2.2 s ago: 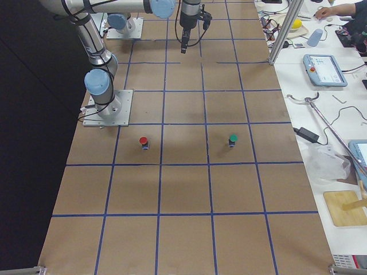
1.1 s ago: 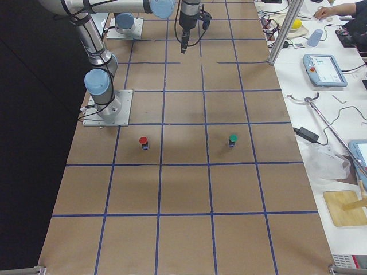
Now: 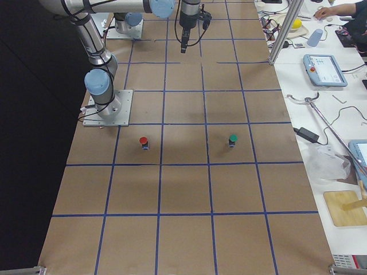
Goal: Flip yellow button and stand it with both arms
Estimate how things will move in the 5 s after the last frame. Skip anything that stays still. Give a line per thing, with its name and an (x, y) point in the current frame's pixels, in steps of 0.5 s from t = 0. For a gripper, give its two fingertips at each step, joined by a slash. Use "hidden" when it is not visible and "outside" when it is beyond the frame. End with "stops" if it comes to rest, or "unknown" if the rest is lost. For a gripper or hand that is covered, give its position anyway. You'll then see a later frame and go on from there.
robot's left gripper: outside/(184, 2) (193, 2)/(185, 6) (192, 5)/(186, 8) (192, 6)/(189, 8) (194, 6)/(191, 7) (196, 7)/(195, 7) (197, 7)/(197, 4) outside outside stops
robot's right gripper: (185, 42)/(183, 53) (185, 42)/(183, 53) (185, 42)/(183, 53) (185, 42)/(183, 53) (186, 44)/(184, 55) (193, 39)/(188, 52) (201, 29)/(192, 43) (212, 18)/(200, 30) (213, 6)/(199, 17) outside/(196, 7) outside/(193, 6)

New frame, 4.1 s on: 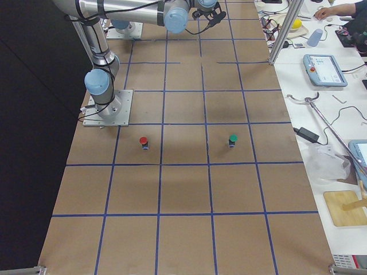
yellow push button: hidden hidden hidden hidden hidden hidden hidden hidden hidden (201, 42) (199, 82)
robot's left gripper: outside outside outside outside outside outside outside outside (199, 3)/outside (200, 7)/(203, 4) (199, 1)/(201, 5)
robot's right gripper: (213, 2)/(199, 13) outside/(194, 6) outside/(193, 6) outside/(194, 2) outside/(196, 3) outside/(198, 1) outside/(199, 1) outside/(201, 3) (216, 15)/(210, 20) (209, 44)/(205, 50) (206, 79)/(205, 85)

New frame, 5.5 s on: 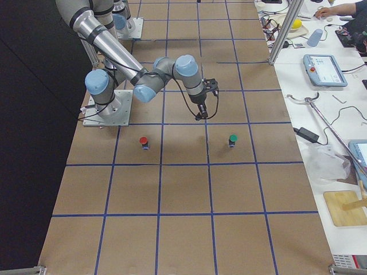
yellow push button: (198, 117) (196, 125) (193, 132) (194, 134) (195, 137) stops
robot's right gripper: (204, 111)/(206, 116) (198, 120)/(201, 126) (198, 128)/(202, 133) (200, 134)/(204, 138) (199, 133)/(202, 137) (197, 132)/(202, 139) (194, 129)/(201, 141) (195, 119)/(199, 133) (201, 93)/(201, 108) (202, 66)/(201, 79) (197, 50)/(194, 62)

